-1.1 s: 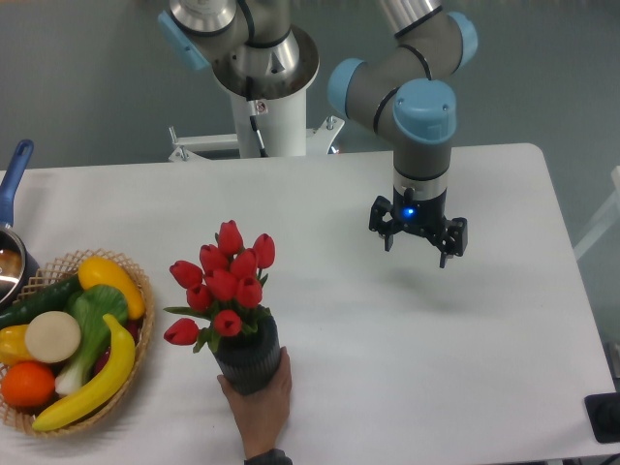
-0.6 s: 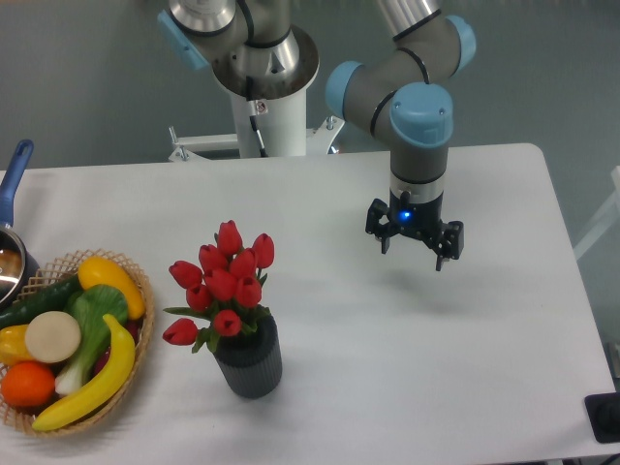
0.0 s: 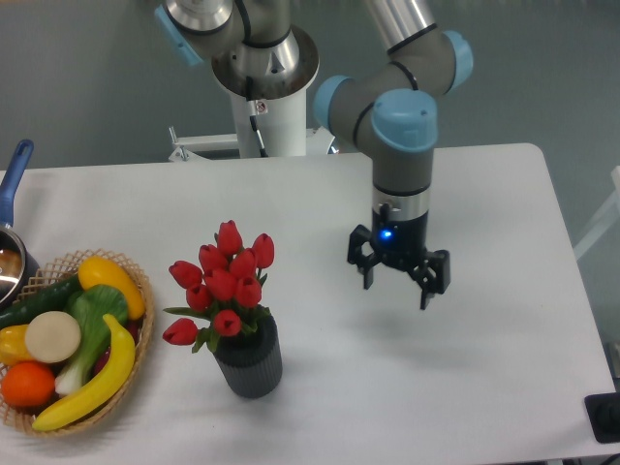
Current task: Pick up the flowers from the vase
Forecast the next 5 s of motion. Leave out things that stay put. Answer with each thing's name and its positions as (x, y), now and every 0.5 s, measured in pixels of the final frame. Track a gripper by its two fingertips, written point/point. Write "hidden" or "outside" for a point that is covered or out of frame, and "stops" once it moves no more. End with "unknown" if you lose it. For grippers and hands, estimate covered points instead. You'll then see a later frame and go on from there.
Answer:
red tulip bouquet: (225, 293) (225, 293) (225, 293) (223, 293) (219, 295) (209, 299) (207, 300) (212, 295) (231, 279) (263, 250) (306, 224)
dark gray ribbed vase: (248, 353) (248, 353) (248, 353) (248, 353) (248, 353) (242, 351) (237, 341) (233, 330) stops
gripper: (424, 305)/(372, 287) (403, 317)/(349, 297) (300, 320)/(251, 285) (287, 301)/(243, 265) (283, 327)/(239, 286) (256, 337)/(215, 293) (231, 324)/(216, 308) (221, 299)/(220, 298) (227, 286)/(225, 284) (252, 264)/(250, 262) (275, 237)/(272, 235)

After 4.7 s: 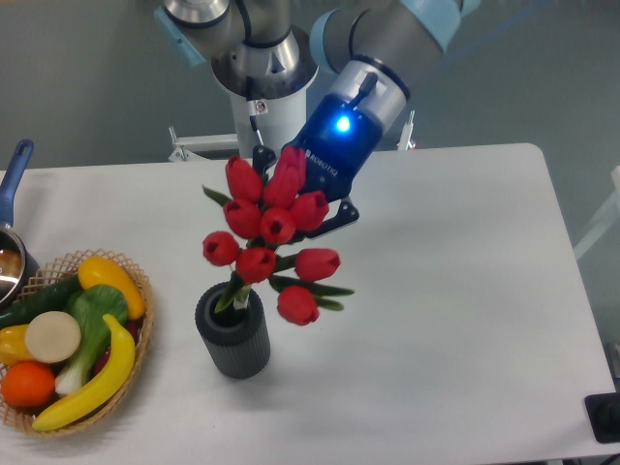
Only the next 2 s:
red tulip bouquet: (275, 237) (321, 217) (394, 221) (461, 269) (462, 311)
gripper: (261, 253)/(258, 251) (293, 232)/(290, 230) (371, 244)/(368, 242) (471, 269)/(470, 269) (464, 292)/(462, 291)

